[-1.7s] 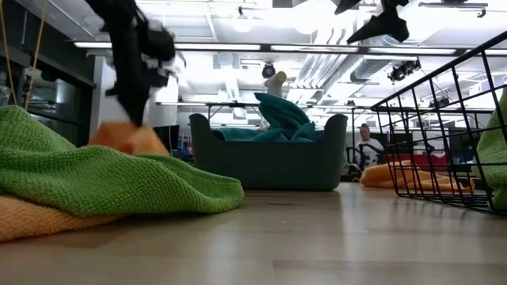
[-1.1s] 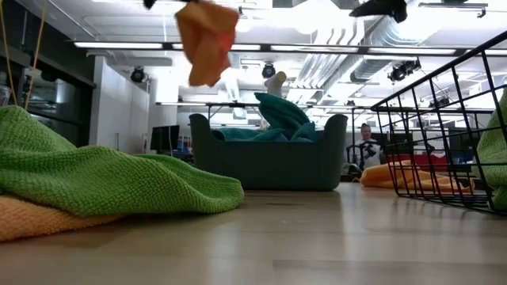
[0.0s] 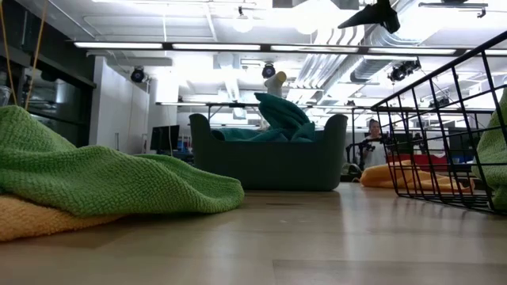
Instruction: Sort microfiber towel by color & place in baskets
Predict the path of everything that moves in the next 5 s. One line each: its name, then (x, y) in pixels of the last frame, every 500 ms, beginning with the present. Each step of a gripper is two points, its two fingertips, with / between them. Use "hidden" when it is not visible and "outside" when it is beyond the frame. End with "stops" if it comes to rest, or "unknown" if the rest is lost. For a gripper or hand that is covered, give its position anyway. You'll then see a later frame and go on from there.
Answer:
green microfiber towel: hidden hidden hidden hidden hidden hidden hidden hidden hidden (178, 84) (214, 78)
robot's left gripper: outside outside outside outside outside (104, 89)/(104, 81) (125, 134)/(137, 133) (116, 175)/(127, 179) (127, 169)/(127, 169) (166, 43)/(166, 43) (207, 51)/(207, 51)
robot's right gripper: outside/(337, 26) (327, 4)/(338, 30) (327, 4)/(338, 30) (327, 5)/(338, 30) (327, 4)/(338, 30) (327, 6)/(339, 32) (320, 18)/(335, 43) (307, 49)/(325, 66) (306, 47)/(322, 63) outside/(262, 4) (238, 8)/(247, 30)

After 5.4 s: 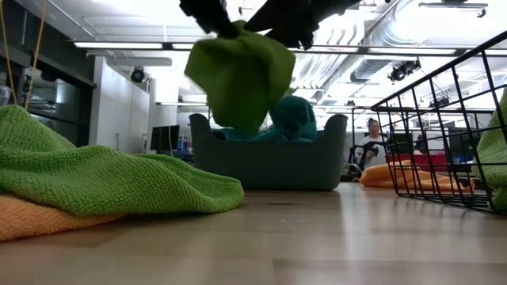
green microfiber towel: (240, 75) (253, 57) (364, 13) (495, 40) (498, 71) (496, 106) (479, 142) stops
green microfiber towel: (103, 173) (103, 173) (103, 173) (103, 173) (103, 173) (103, 173) (103, 173) (103, 173) (104, 171) (118, 120) (173, 47)
orange microfiber towel: (59, 202) (59, 202) (59, 202) (59, 202) (59, 202) (59, 202) (59, 202) (59, 202) (61, 200) (71, 183) (82, 164)
robot's left gripper: (236, 39)/(236, 39) (248, 22)/(248, 21) (197, 13)/(197, 2) (190, 6)/outside (192, 4)/outside (192, 4)/outside (189, 22)/(188, 4) (137, 121)/(108, 115) (141, 192)/(119, 199) (142, 100)/(141, 100) outside
robot's right gripper: (246, 30)/(255, 46) (253, 29)/(254, 31) outside outside outside outside outside/(437, 41) (405, 47)/(397, 77) (407, 48)/(395, 78) (392, 29)/(383, 68) outside/(282, 7)

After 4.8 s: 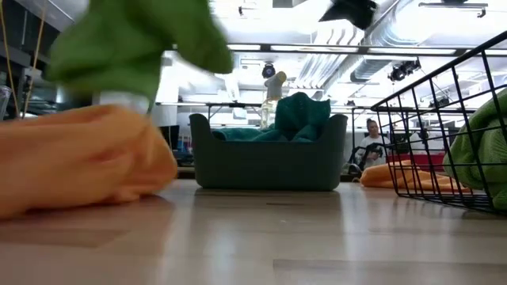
green microfiber towel: (479, 142) (479, 142) (479, 142) (479, 142) (480, 145) (482, 155) (482, 165) stops
green microfiber towel: (136, 46) (229, 49) (262, 29) (363, 31) (461, 39) (493, 61) (469, 109) stops
orange microfiber towel: (82, 160) (82, 170) (82, 172) (82, 172) (82, 172) (82, 172) (82, 172) (82, 172) (82, 172) (82, 173) (87, 172)
robot's left gripper: outside outside outside outside outside outside outside outside (185, 13)/outside (126, 116)/(110, 103) (113, 194)/(80, 196)
robot's right gripper: outside/(320, 24) outside outside outside outside outside outside outside (384, 23)/(394, 51) (364, 37)/(375, 59) (368, 44)/(378, 63)

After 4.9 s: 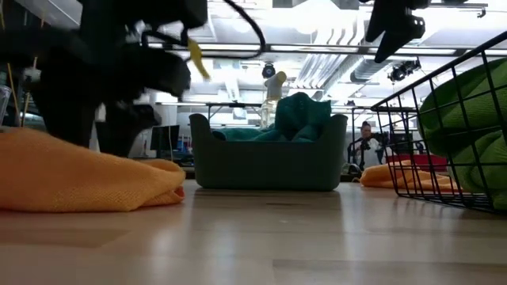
orange microfiber towel: (82, 177) (107, 153) (43, 37) hidden hidden hidden hidden hidden hidden hidden hidden
orange microfiber towel: (412, 177) (412, 177) (412, 177) (412, 177) (412, 177) (412, 177) (412, 177) (412, 177) (412, 177) (414, 178) (416, 149)
robot's left gripper: (111, 178)/(76, 173) (124, 168)/(120, 167) outside outside outside outside outside outside (180, 30)/(183, 11) outside outside
robot's right gripper: (367, 43)/(377, 63) (369, 44)/(378, 63) (347, 36)/(361, 56) (342, 36)/(357, 55) (342, 36)/(357, 55) (341, 37)/(357, 55) (343, 39)/(358, 56) (362, 69)/(385, 78) (380, 144)/(409, 146) (389, 187)/(417, 187) (402, 140)/(403, 140)

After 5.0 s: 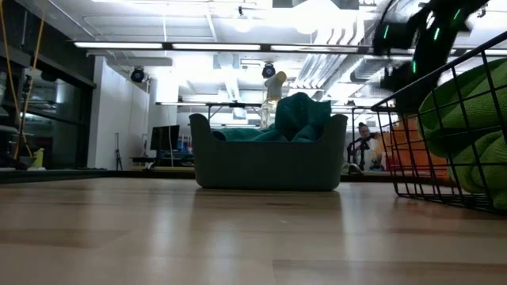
orange microfiber towel: (416, 149) (337, 22) (262, 13) (234, 2) (223, 1) hidden hidden hidden hidden (116, 6) hidden
robot's right gripper: (402, 140)/(403, 140) outside outside outside outside outside outside outside outside outside outside

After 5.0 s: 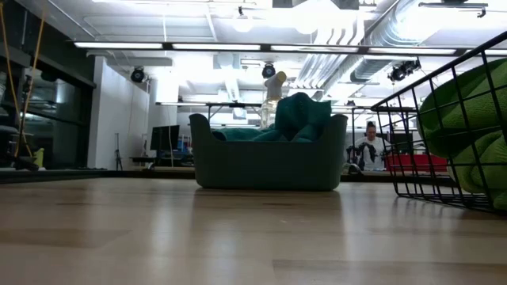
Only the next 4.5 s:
robot's right gripper: outside outside outside/(297, 2) outside/(299, 5) outside/(299, 5) outside/(299, 5) outside/(300, 8) outside/(302, 15) stops

